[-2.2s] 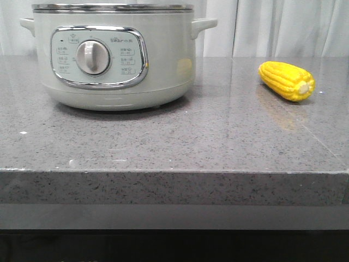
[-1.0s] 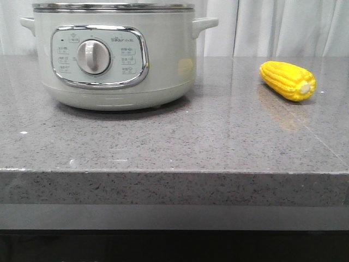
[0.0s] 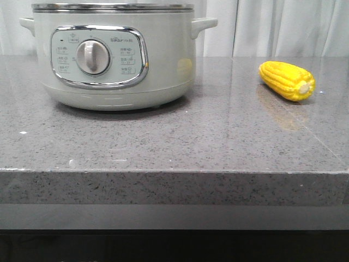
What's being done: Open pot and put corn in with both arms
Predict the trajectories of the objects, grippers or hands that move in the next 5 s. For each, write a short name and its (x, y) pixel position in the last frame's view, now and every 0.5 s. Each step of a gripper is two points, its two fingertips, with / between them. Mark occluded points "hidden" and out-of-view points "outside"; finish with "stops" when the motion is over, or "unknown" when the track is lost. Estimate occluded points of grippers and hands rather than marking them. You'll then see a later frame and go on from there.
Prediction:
robot's right gripper: outside outside outside outside outside outside outside outside outside (289, 39)/(331, 38) (266, 70)/(301, 69)

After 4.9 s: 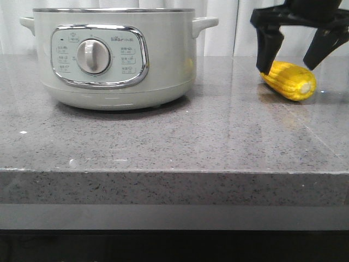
yellow corn cob: (287, 81) (286, 81) (284, 70) (285, 53) hidden hidden (120, 5) hidden hidden hidden hidden
robot's right gripper: (268, 62)/(304, 62) (268, 81)/(301, 79) (276, 82)/(299, 80) outside outside outside (126, 13)/(148, 14) (124, 14)/(150, 15) outside outside outside

